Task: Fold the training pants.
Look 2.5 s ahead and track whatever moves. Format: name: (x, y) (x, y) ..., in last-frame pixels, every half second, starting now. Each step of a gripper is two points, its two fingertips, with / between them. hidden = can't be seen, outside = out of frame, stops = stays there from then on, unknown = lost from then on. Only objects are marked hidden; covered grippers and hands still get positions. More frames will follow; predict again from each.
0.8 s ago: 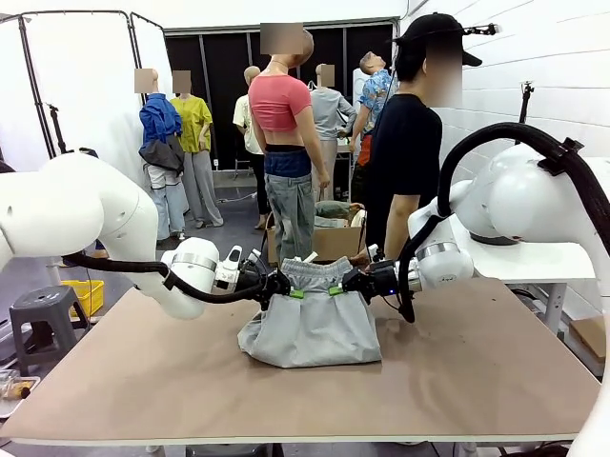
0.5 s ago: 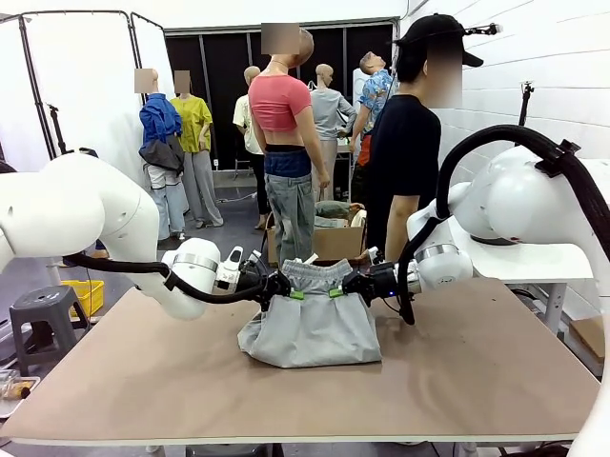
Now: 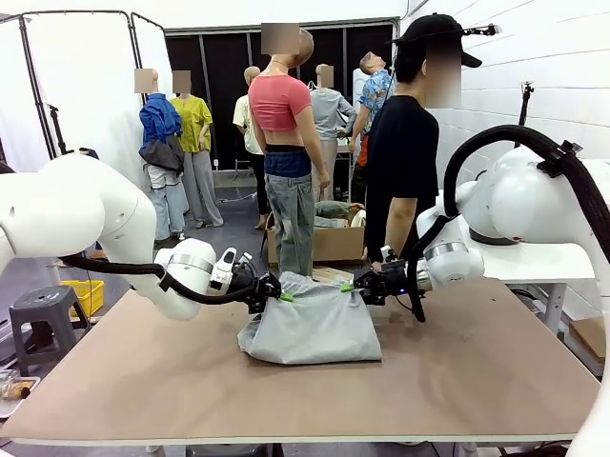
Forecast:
robot's left gripper: (293, 300)/(290, 305) (284, 289)/(274, 305) (265, 274)/(249, 296) stops
robot's right gripper: (344, 298)/(340, 290) (358, 294)/(349, 274) (365, 287)/(354, 266) stops

